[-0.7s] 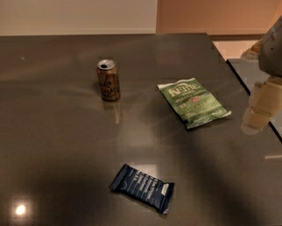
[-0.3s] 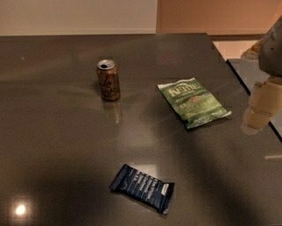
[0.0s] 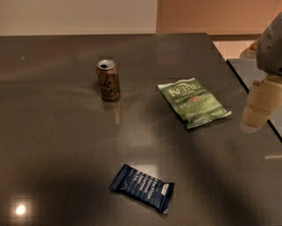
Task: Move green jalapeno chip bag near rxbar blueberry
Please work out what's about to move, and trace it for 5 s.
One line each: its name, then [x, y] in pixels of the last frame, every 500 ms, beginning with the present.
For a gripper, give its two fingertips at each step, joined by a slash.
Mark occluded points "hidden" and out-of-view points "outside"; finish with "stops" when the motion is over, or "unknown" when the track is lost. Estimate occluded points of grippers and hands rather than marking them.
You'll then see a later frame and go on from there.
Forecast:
green jalapeno chip bag: [193, 102] [193, 102] [193, 102] [193, 102] [193, 102] [193, 102] [193, 102] [193, 102] [193, 102] [191, 104] [189, 109]
robot gripper: [247, 130]/[242, 56] [234, 120]/[239, 57] [224, 117]/[235, 60] [215, 116]/[230, 64] [207, 115]/[224, 68] [204, 119]/[221, 73] [200, 123]/[218, 79] [199, 123]/[217, 81] [202, 116]/[213, 92] [205, 111]/[210, 103] [204, 112]/[208, 105]

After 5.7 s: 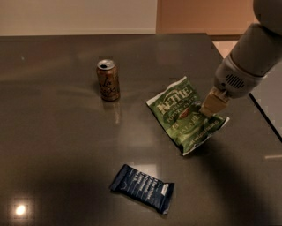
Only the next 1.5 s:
green jalapeno chip bag: [186, 116] [182, 124] [179, 132] [178, 137]
robot gripper: [204, 113]/[207, 108] [200, 121]/[203, 115] [199, 129]/[202, 123] [198, 134]/[201, 128]

